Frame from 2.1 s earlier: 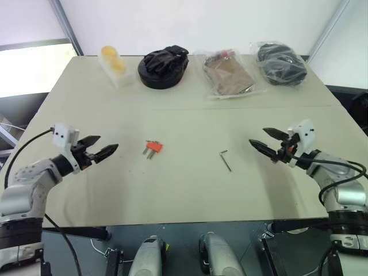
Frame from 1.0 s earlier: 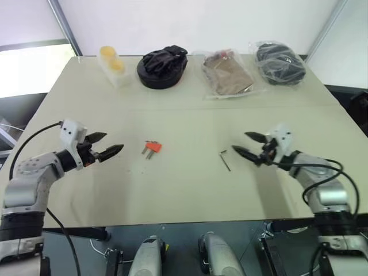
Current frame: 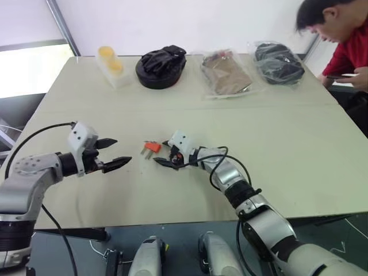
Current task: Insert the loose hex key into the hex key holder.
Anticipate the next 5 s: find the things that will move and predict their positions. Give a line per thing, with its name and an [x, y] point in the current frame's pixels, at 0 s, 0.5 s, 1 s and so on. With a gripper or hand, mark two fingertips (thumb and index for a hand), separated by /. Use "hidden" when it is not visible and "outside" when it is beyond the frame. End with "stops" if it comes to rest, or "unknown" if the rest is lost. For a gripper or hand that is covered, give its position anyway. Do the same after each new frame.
orange hex key holder: [152, 147] [149, 148] [152, 143] [167, 121] [168, 121] [169, 122] [170, 123] [171, 128] stops
left gripper: [118, 141]/[132, 158] [119, 140]/[134, 156] [127, 138]/[141, 152] [154, 126]/[163, 133] [166, 116]/[175, 125] [168, 118]/[174, 124] [170, 121]/[174, 124] [170, 125]/[174, 131] stops
right gripper: [162, 143]/[153, 159] [153, 145]/[149, 154] [155, 139]/[153, 147] [171, 115]/[172, 126] [172, 115]/[174, 126] [171, 115]/[174, 133] [179, 118]/[180, 140] [223, 139]/[210, 156] [221, 150]/[209, 166] [217, 151]/[207, 160] [209, 133]/[206, 136]
human hand on the left: outside [325, 91]/[319, 87] [339, 78]/[331, 77] [352, 72]/[343, 73] outside outside outside [355, 73]/[347, 72] [315, 68]/[309, 66] outside [334, 98]/[329, 96]
human hand on the right: [354, 71]/[336, 81] [357, 22]/[347, 28] outside outside outside outside outside outside outside outside outside

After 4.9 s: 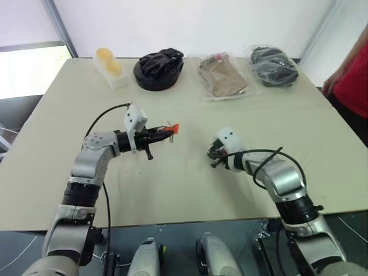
orange hex key holder: [171, 129] [173, 118] [183, 113] [184, 112] [184, 111] [181, 110] stops
metal hex key: hidden [203, 78] [190, 89] [190, 90] [190, 89] [190, 88] [189, 91] stops
left gripper: [170, 128]/[174, 133] [173, 117]/[177, 121] [182, 111]/[187, 114] [184, 110]/[188, 114] [183, 109]/[188, 113] [180, 108]/[185, 111] [181, 111]/[185, 115] stops
right gripper: [210, 151]/[207, 154] [203, 64]/[200, 66] [189, 76]/[186, 77] [188, 77]/[185, 78] [189, 76]/[187, 77] [193, 76]/[190, 78] [191, 80]/[188, 81] stops
human hand on the left: [328, 96]/[323, 94] [361, 103]/[355, 106] [364, 110]/[361, 112] [366, 112]/[363, 114] stops

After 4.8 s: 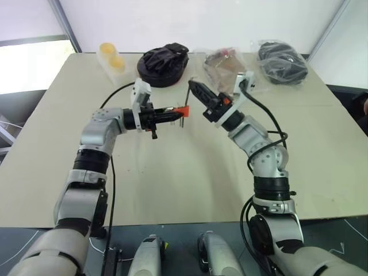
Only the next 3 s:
metal hex key: [189, 91] [189, 92] [189, 92] [189, 94] [190, 95] [188, 102] [185, 106]
right gripper: [191, 80]/[189, 81] [192, 80]/[189, 81] [192, 81]/[189, 82] [191, 84]/[188, 85] [192, 85]/[189, 86] [195, 87]/[186, 88] [201, 88]/[188, 89]
human hand on the left: [367, 111]/[365, 114] [367, 112]/[364, 114] [366, 112]/[362, 114] [359, 108]/[354, 111] [342, 98]/[337, 98] [331, 90]/[325, 87] [330, 87]/[324, 85]

